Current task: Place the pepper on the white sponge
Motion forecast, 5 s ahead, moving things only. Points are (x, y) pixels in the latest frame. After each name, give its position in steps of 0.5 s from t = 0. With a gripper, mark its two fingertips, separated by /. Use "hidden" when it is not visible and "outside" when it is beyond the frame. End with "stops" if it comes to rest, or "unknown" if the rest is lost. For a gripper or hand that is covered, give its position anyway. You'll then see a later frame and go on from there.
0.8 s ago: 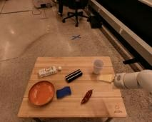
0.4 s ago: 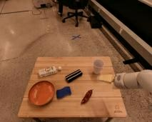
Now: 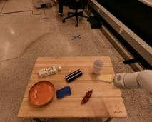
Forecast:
red chili pepper: (87, 97) (87, 97) (87, 97) (87, 97) (87, 97) (87, 97) (87, 97) (85, 97) (83, 98) (78, 96) (71, 94)
robot's right gripper: (110, 85)/(97, 78) (110, 85)/(97, 78) (110, 85)/(97, 78) (109, 88)/(93, 84) (99, 89)/(82, 89) (93, 90)/(77, 91) (95, 92)/(79, 92) (91, 95)/(82, 95) (83, 94)/(82, 94) (74, 92)/(73, 92) (67, 91)/(66, 91)

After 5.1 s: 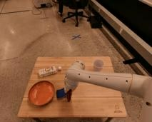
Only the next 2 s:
red chili pepper: (69, 94) (65, 94) (68, 93) (71, 91) (72, 90)
robot's right gripper: (67, 90)/(66, 91) (66, 89)/(57, 92) (68, 87)/(53, 92) (69, 86)/(54, 90) (70, 83)/(55, 87)

